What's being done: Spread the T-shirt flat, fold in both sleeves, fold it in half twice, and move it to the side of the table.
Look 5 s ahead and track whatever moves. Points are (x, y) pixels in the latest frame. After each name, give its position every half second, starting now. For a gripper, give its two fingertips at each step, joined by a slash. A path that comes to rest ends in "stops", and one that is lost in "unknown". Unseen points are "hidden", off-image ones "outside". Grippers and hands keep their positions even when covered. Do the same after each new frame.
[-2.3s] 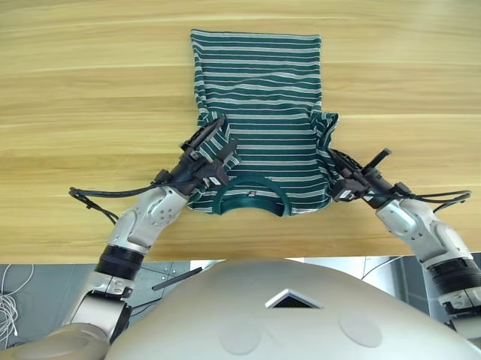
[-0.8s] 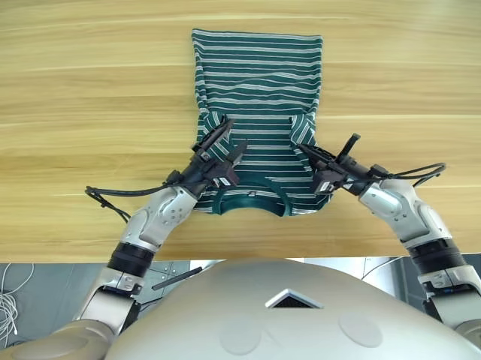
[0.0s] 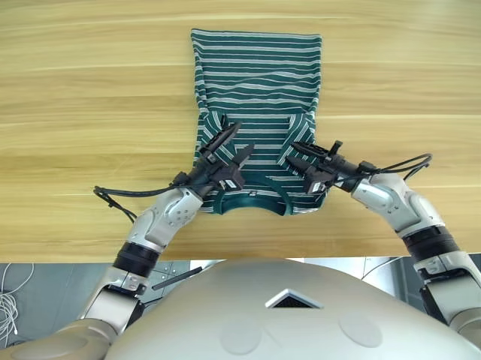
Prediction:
green striped T-shirt: (258, 124) (261, 126) (264, 129) (265, 130) (266, 130) (267, 130) stops
left gripper: (240, 123)/(254, 144) (216, 123)/(231, 144) (191, 124)/(208, 144) (198, 141)/(212, 161) (201, 127)/(220, 148) (204, 131)/(221, 153) (208, 154)/(218, 177) (212, 178)/(215, 200) (220, 195)/(220, 217) (216, 185)/(216, 208) (222, 191)/(220, 206)
right gripper: (292, 144)/(286, 157) (309, 148)/(299, 167) (326, 153)/(313, 177) (331, 169)/(318, 192) (339, 163)/(325, 188) (348, 159)/(333, 184) (355, 161)/(343, 185) (363, 164)/(353, 186) (362, 162)/(354, 184) (360, 161)/(352, 182) (361, 168)/(354, 189)

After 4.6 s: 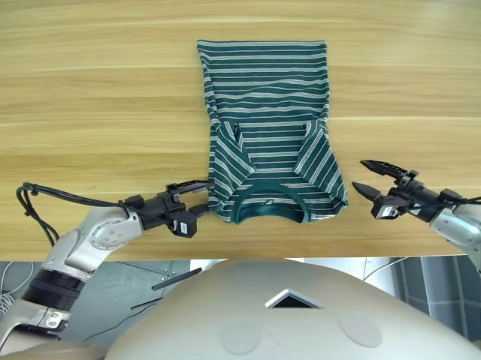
green striped T-shirt: (270, 132) (270, 130) (270, 128) (269, 126) (269, 125) (269, 125) (268, 121) (268, 140) (266, 103) (265, 95) (265, 87)
left gripper: (214, 182)/(214, 205) (223, 193)/(222, 206) (230, 200)/(227, 205) (229, 194)/(226, 199) (229, 192)/(227, 197) (230, 191)/(228, 196) (228, 192)/(225, 197) (227, 213)/(225, 218) (212, 93)/(216, 99) (209, 67)/(214, 73) (206, 42)/(213, 47)
right gripper: (360, 161)/(352, 182) (362, 170)/(354, 191) (357, 179)/(351, 200) (335, 189)/(331, 210) (334, 179)/(332, 199) (320, 194)/(321, 199) (325, 192)/(325, 196) (328, 200)/(328, 205) (328, 95)/(325, 102) (327, 65)/(318, 76) (326, 34)/(312, 51)

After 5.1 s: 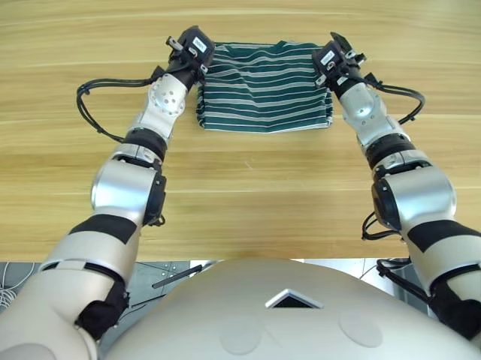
green striped T-shirt: (265, 87) (264, 96) (261, 133) (252, 133) (242, 133) (238, 136) (241, 143) (241, 149) (238, 151) (231, 149) (230, 148)
left gripper: (197, 31)/(213, 45) (103, 1)/(144, 2) (115, 14)/(153, 20) (146, 49)/(179, 62) (178, 85)/(204, 104) (200, 108)/(223, 132) (209, 113)/(231, 138) (217, 131)/(234, 157) (211, 133)/(228, 157) (202, 127)/(222, 152) (109, 122)/(139, 147)
right gripper: (331, 32)/(311, 52) (242, 79)/(232, 107) (257, 147)/(256, 169) (297, 123)/(285, 146) (337, 98)/(314, 122) (343, 98)/(318, 123) (297, 132)/(283, 159) (270, 156)/(262, 182) (285, 159)/(279, 185) (284, 156)/(274, 189) (311, 149)/(303, 176)

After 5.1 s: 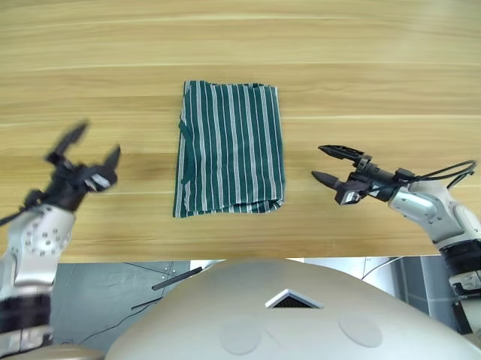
green striped T-shirt: (230, 148) (228, 148) (228, 148) (234, 150) (240, 155) (240, 155) (240, 155) (241, 149) (238, 140) (236, 135) (235, 131)
left gripper: (86, 121)/(119, 146) (130, 156)/(147, 181) (146, 166)/(156, 191) (190, 176)/(192, 201) (210, 193)/(211, 218) (214, 200)/(213, 215) (218, 206)/(215, 213) (217, 198)/(214, 203) (214, 189)/(211, 193) (216, 182)/(213, 187) (220, 177)/(217, 182)
right gripper: (318, 147)/(311, 173) (321, 147)/(315, 171) (324, 142)/(319, 167) (322, 143)/(317, 167) (315, 147)/(311, 171) (315, 162)/(313, 187) (316, 177)/(315, 202) (293, 171)/(293, 197) (284, 158)/(286, 185) (286, 159)/(287, 178) (290, 163)/(291, 171)

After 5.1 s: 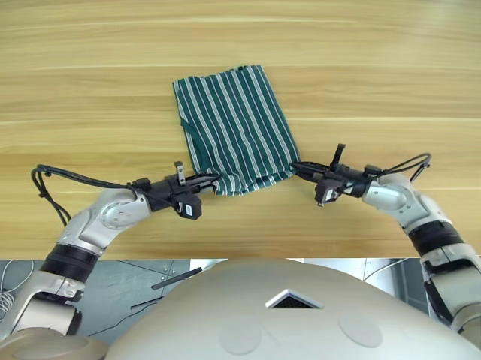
green striped T-shirt: (234, 130) (261, 171) (257, 155) (257, 143) (255, 138) (253, 134) (253, 131) (270, 124) (372, 117) (452, 111) (452, 111)
left gripper: (221, 175)/(218, 181) (220, 206)/(218, 214) (210, 160)/(214, 168) (201, 132)/(208, 140) (171, 111)/(189, 122) (147, 92)/(175, 105) (142, 79)/(172, 90) (108, 73)/(142, 76) (91, 88)/(125, 87) (93, 95)/(126, 92) (173, 68)/(202, 70)
right gripper: (291, 164)/(292, 169) (312, 201)/(313, 208) (308, 178)/(307, 185) (309, 122)/(305, 132) (311, 99)/(299, 119) (315, 79)/(295, 105) (312, 77)/(288, 98) (256, 95)/(239, 123) outside outside (310, 63)/(282, 72)

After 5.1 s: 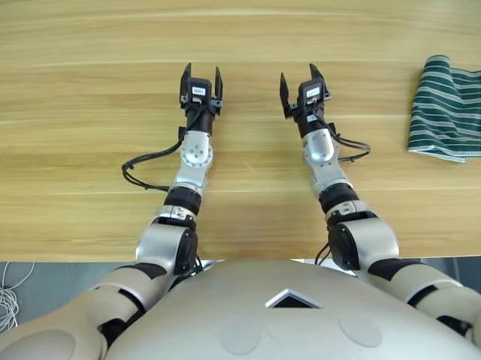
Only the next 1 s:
right gripper: (310, 63)/(282, 72) (320, 64)/(289, 73) (329, 65)/(297, 74)

